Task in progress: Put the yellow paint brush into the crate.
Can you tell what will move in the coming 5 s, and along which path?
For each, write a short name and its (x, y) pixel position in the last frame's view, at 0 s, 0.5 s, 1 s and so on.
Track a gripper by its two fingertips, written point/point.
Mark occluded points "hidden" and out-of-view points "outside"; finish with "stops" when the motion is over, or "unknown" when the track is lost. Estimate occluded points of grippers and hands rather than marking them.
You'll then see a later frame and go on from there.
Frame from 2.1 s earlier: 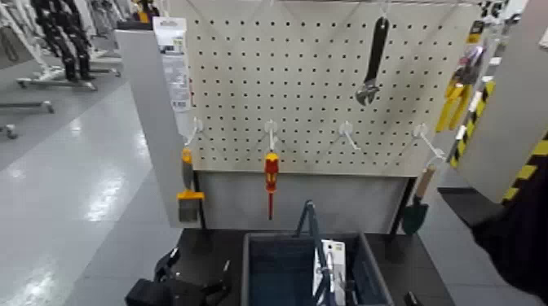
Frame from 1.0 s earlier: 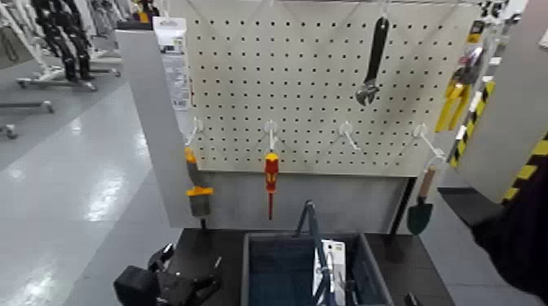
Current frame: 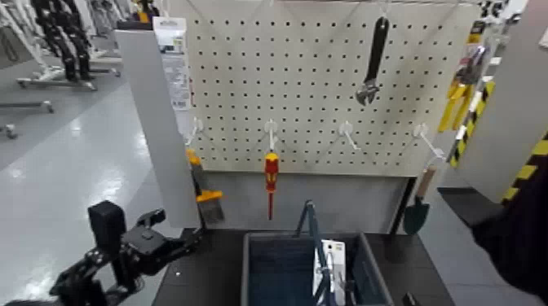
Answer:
yellow and gray paint brush: (205, 189) (201, 187) (197, 186) (196, 186) (209, 191) (211, 191) (214, 191) (214, 190) (218, 188) (230, 191) (246, 198)
robot's left gripper: (165, 216)/(201, 233) (166, 201)/(197, 220) (177, 191)/(204, 210) (186, 178)/(210, 198) (199, 172)/(221, 193) (212, 172)/(226, 185) (219, 177)/(221, 179) (220, 178)/(221, 179) (223, 171)/(224, 172) (230, 166)/(232, 167) (249, 164)/(250, 165)

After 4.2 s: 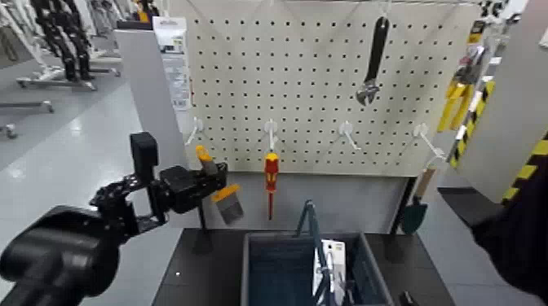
yellow and gray paint brush: (221, 186) (236, 194) (252, 201) (267, 212) (278, 238) (285, 258) (277, 270) (269, 269) (264, 269) stops
robot's left gripper: (227, 170)/(228, 171) (237, 163)/(238, 164) (257, 171)/(258, 171) (268, 188)/(269, 189) (279, 213)/(280, 214) (289, 237)/(290, 237) (280, 242)/(295, 245) (264, 236)/(290, 242) (253, 217)/(285, 235) (244, 196)/(280, 223) (216, 203)/(258, 228)

